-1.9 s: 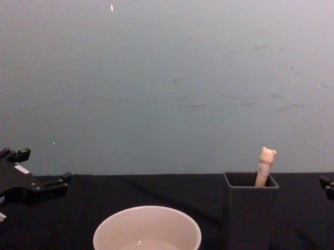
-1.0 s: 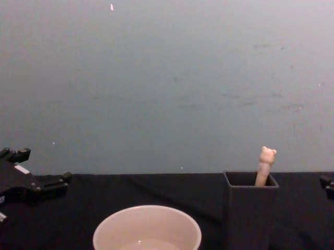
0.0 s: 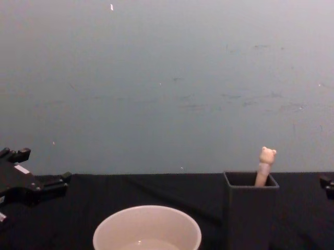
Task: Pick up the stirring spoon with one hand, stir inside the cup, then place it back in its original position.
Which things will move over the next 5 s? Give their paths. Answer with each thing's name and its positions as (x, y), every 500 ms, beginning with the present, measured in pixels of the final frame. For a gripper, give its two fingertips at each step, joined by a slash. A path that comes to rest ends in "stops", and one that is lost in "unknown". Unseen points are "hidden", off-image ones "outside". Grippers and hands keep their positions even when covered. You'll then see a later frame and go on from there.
spoon with bear-shaped handle: (255, 203) (255, 203) (255, 203) (255, 203) (255, 203) (255, 203) (255, 203) (255, 203) (255, 203) (252, 191) (254, 148)
robot's right gripper: (326, 181)/outside (326, 181)/outside (316, 170)/outside (290, 169)/(320, 157) (261, 166)/(289, 156) (245, 164)/(273, 154) (246, 164)/(273, 154) (252, 161)/(268, 155) (259, 159)/(265, 157) (256, 149)/(262, 146) (260, 98)/(266, 95)

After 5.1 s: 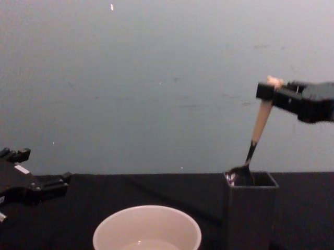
spoon with bear-shaped handle: (255, 138) (255, 97) (211, 124) (172, 152) (157, 186) (154, 205) (170, 203) (168, 214) (147, 216) (152, 207) (171, 206)
robot's right gripper: (263, 88)/(269, 85) (261, 48)/(267, 44) (206, 65)/(213, 60) (168, 110)/(174, 104) (149, 146)/(155, 138) (142, 167)/(148, 158) (159, 164)/(165, 155) (164, 173)/(170, 163) (134, 178)/(140, 168) (144, 165)/(151, 158) (164, 166)/(170, 158)

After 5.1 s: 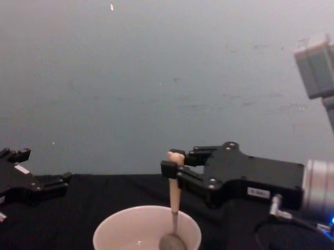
spoon with bear-shaped handle: (175, 206) (156, 228) (154, 214) (158, 206) (168, 210) (168, 214) (153, 206) (162, 203) (177, 209) (155, 228) (143, 207)
robot's right gripper: (167, 167)/(173, 159) (146, 187)/(153, 177) (134, 171)/(141, 162) (148, 167)/(155, 159) (167, 165)/(173, 157) (155, 182)/(161, 173) (138, 164)/(145, 157) (154, 163)/(161, 155) (169, 169)/(176, 161) (145, 186)/(152, 176) (134, 166)/(141, 158)

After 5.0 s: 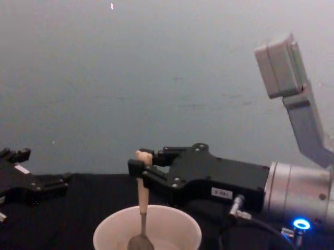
spoon with bear-shaped handle: (143, 207) (160, 206) (174, 158) (219, 109) (256, 96) (269, 118) (262, 145) (256, 174) (252, 198) (253, 199) (257, 201)
robot's right gripper: (134, 166)/(141, 158) (152, 165)/(159, 158) (170, 114)/(177, 108) (223, 48)/(230, 43) (265, 47)/(272, 42) (274, 74)/(281, 68) (263, 102)/(269, 96) (251, 137)/(258, 132) (249, 156)/(255, 151) (246, 157)/(256, 149) (238, 162)/(262, 143)

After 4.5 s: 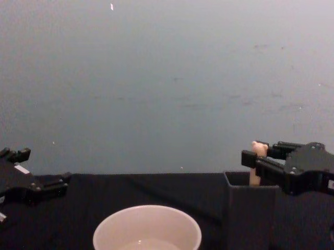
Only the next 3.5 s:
spoon with bear-shaped handle: (253, 199) (257, 201) (260, 202) (264, 204) stops
robot's right gripper: (246, 157)/(256, 149) (238, 162)/(262, 143) (237, 142)/(267, 121) (283, 96)/(322, 82) (282, 167)/(319, 154) (282, 166)/(319, 153) stops

